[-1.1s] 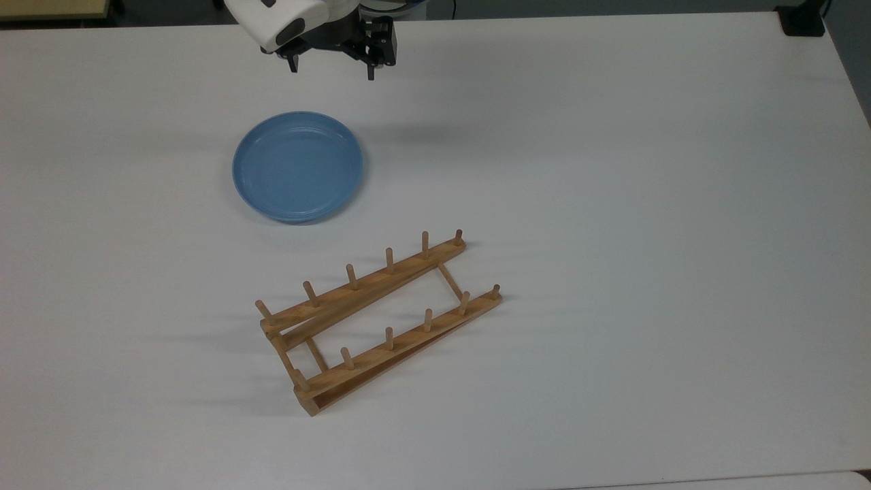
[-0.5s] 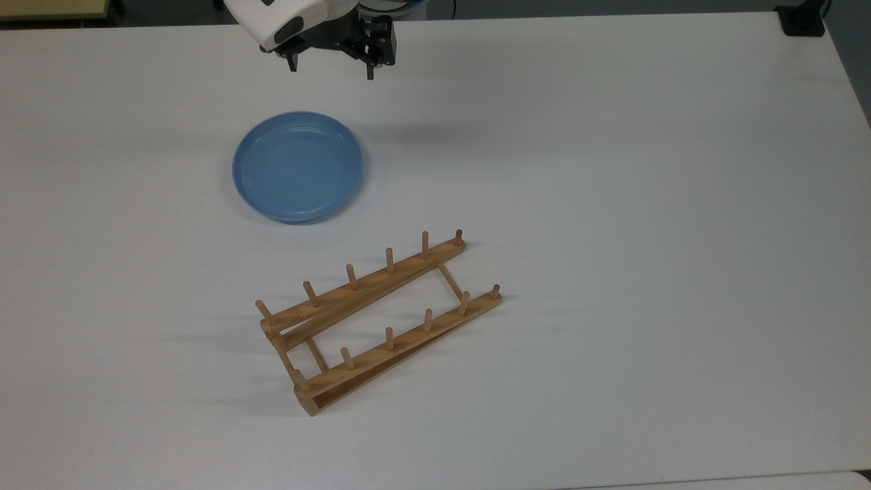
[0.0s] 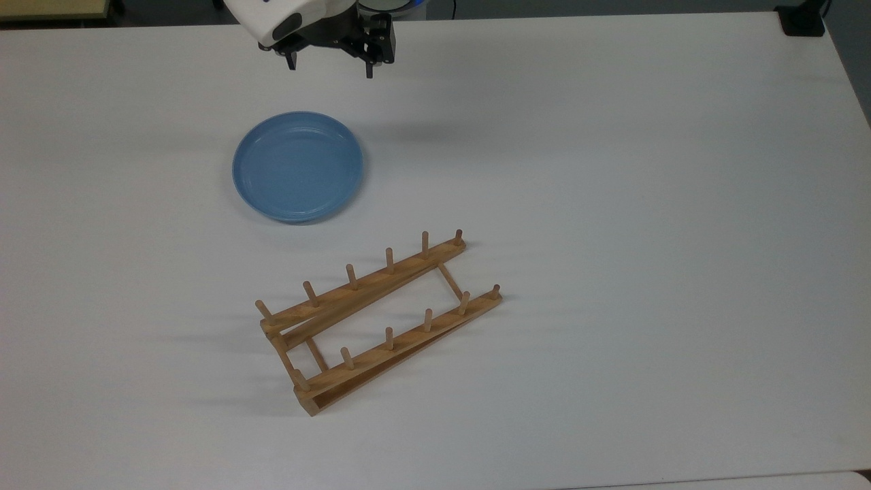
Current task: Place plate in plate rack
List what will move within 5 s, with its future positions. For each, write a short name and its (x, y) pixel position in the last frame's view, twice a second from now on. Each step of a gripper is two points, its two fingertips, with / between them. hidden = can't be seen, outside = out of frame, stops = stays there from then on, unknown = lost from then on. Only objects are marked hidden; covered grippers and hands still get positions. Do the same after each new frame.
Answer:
blue plate: (298, 167) (298, 167) (298, 167) (298, 167) (298, 168) (291, 174) (258, 171) (230, 163) (325, 197) (391, 246) (413, 260)
gripper: (297, 64)/(367, 71) (282, 92)/(350, 102) (217, 143)/(279, 140) (215, 175)/(243, 171) (222, 179)/(243, 176) (233, 181)/(237, 180) (186, 168)/(190, 167) (128, 129)/(132, 129) (253, 142)/(258, 144) (331, 198)/(335, 199) (370, 217)/(373, 218)

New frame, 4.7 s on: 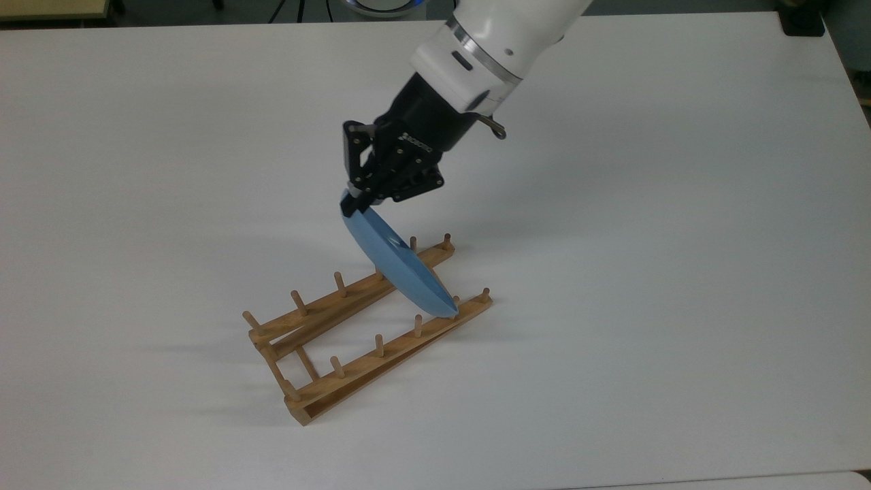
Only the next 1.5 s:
blue plate: (399, 257) (423, 263) (430, 271) (430, 271)
wooden plate rack: (362, 331) (380, 327) stops
gripper: (347, 211)/(350, 213) (380, 222)/(383, 223) (385, 226)/(410, 236) (413, 209)/(479, 231)

